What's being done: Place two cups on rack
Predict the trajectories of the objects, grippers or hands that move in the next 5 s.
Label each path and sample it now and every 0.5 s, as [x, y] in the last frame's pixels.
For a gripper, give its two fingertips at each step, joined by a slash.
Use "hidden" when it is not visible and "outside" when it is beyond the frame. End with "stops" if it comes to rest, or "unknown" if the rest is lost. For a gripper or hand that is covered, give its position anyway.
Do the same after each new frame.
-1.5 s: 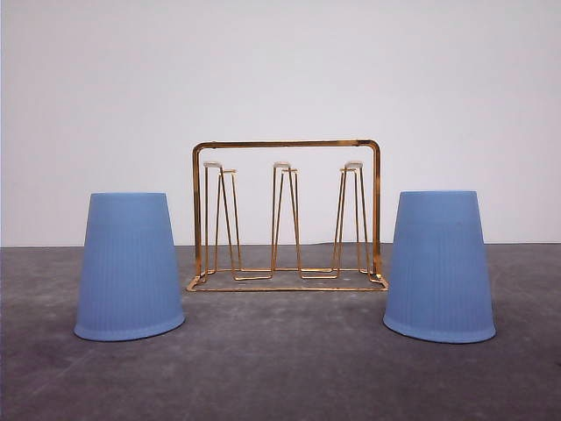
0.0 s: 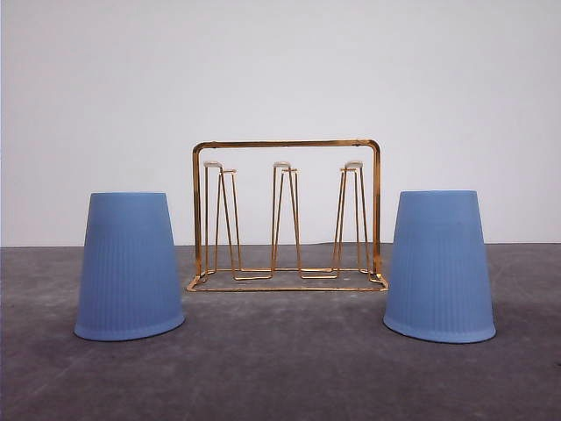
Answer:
blue ribbed cup: [129, 268] [129, 268] [129, 268] [129, 268] [129, 264] [132, 216] [173, 85] [200, 161] [207, 201] [207, 210] [207, 210]
robot's left gripper: outside outside/[2, 18] [63, 70]/[103, 38] [114, 225]/[162, 213] [135, 240]/[163, 235] [153, 128]/[180, 119] [187, 93]/[212, 87] [202, 181]/[228, 178] [188, 197]/[229, 192] [149, 126]/[181, 113] outside/[41, 165]
robot's right gripper: outside [535, 39]/outside [535, 39]/outside [534, 37]/outside [534, 37]/outside [534, 37]/outside [534, 37]/outside [534, 37]/outside [534, 37]/outside [524, 35]/[559, 53] [425, 127]/[468, 153]

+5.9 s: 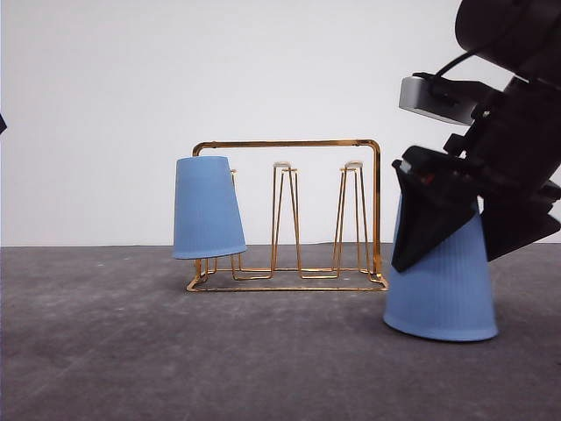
blue ribbed cup: [440, 267] [421, 122] [376, 89] [358, 169] [358, 205] stops
robot's right gripper: [397, 262]/[429, 268] [379, 124]/[411, 135] [341, 90]/[369, 101] [324, 176]/[357, 183] [322, 206]/[366, 212] [340, 150]/[389, 159] [362, 114]/[409, 128] [418, 135]/[471, 162] [456, 165]/[456, 166] [453, 161]/[453, 161] [453, 161]/[454, 161]

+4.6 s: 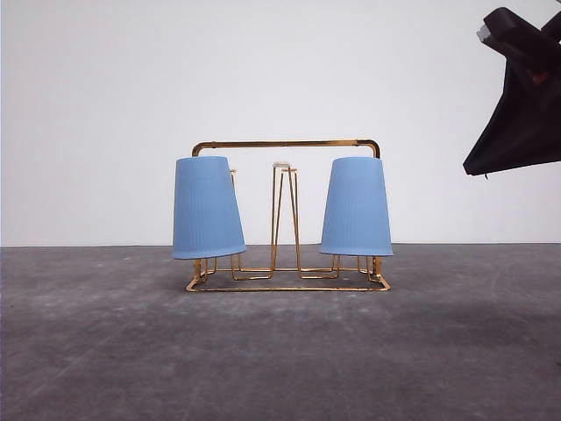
robot's right gripper: [453, 161]/[454, 161] [453, 161]/[454, 161] [453, 160]/[453, 160] [453, 160]/[453, 160] [543, 170]/[543, 170] outside outside stops

